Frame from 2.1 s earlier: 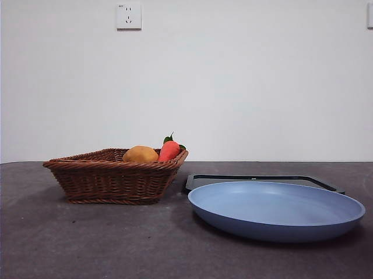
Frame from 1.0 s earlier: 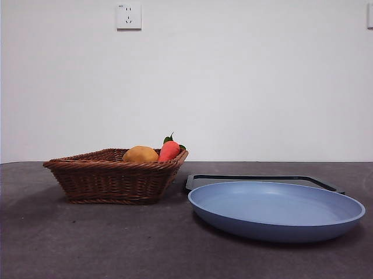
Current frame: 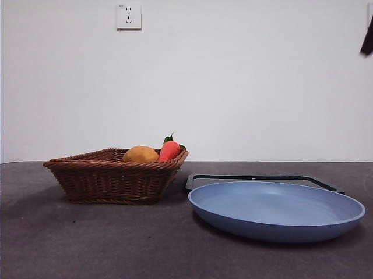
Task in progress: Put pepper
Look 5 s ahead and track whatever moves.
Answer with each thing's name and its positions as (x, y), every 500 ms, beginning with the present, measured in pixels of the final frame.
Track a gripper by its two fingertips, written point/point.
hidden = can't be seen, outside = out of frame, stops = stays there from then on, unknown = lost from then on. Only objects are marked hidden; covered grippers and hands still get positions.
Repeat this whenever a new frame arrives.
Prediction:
blue plate: (276, 211) (276, 211) (275, 211) (274, 190) (283, 105) (288, 56) (288, 56) (289, 56) (289, 58) (282, 82) (264, 143)
green pepper: hidden hidden hidden hidden hidden hidden hidden hidden hidden (137, 113) (204, 75)
left gripper: outside outside outside outside (62, 92)/(99, 76) (109, 144)/(143, 141) (111, 172)/(144, 170) (111, 174)/(141, 172) (112, 166)/(129, 165) (127, 114)/(149, 117) (190, 77)/(217, 79)
right gripper: (363, 55)/(372, 69) (330, 161)/(363, 175) (324, 201)/(349, 206) (330, 184)/(337, 188) (343, 97)/(350, 103) (354, 50)/(361, 57) (354, 50)/(361, 57) (354, 50)/(361, 57) (354, 52)/(361, 59) (345, 76)/(352, 82) (323, 139)/(328, 143)

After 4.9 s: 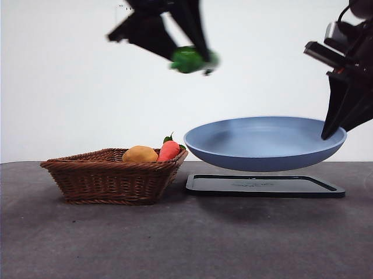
blue plate: (265, 143) (261, 143) (259, 138) (268, 142) (263, 164) (262, 174) (262, 176) stops
green pepper: (195, 60) (240, 134) (243, 132) (255, 136) (254, 160) (254, 171) stops
left gripper: (180, 62)/(208, 62) (228, 137)/(252, 142) (221, 137)/(255, 143) outside outside outside outside outside outside outside outside
right gripper: (324, 139)/(329, 143) (321, 139)/(325, 142) (318, 138)/(324, 142) (325, 139)/(328, 147) (312, 163)/(315, 170) (309, 173)/(312, 179) (318, 144)/(333, 150) outside outside outside outside

